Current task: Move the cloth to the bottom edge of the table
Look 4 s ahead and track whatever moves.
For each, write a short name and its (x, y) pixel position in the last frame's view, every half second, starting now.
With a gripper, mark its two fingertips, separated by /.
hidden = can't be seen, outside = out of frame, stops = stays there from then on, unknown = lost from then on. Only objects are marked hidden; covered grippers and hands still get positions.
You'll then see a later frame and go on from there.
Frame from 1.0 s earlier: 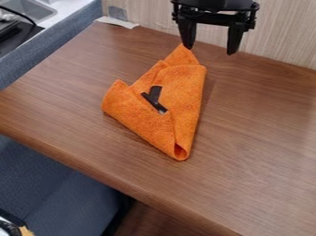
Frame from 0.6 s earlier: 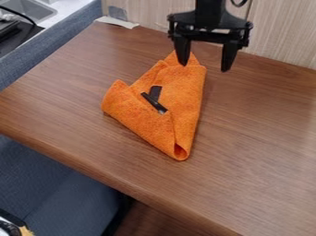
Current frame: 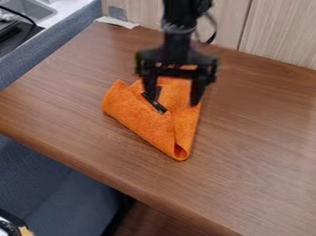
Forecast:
orange cloth: (162, 105) (161, 105) (160, 103) (158, 100) (146, 99) (137, 105) (131, 109) (126, 112) (123, 114)
black robot gripper: (151, 101)/(194, 105) (143, 117)/(175, 119) (145, 120)/(164, 121) (146, 115)/(156, 115) (120, 117)/(128, 116) (96, 138)/(105, 136) (84, 141)/(105, 137) (74, 138)/(110, 134) (69, 137)/(114, 132)

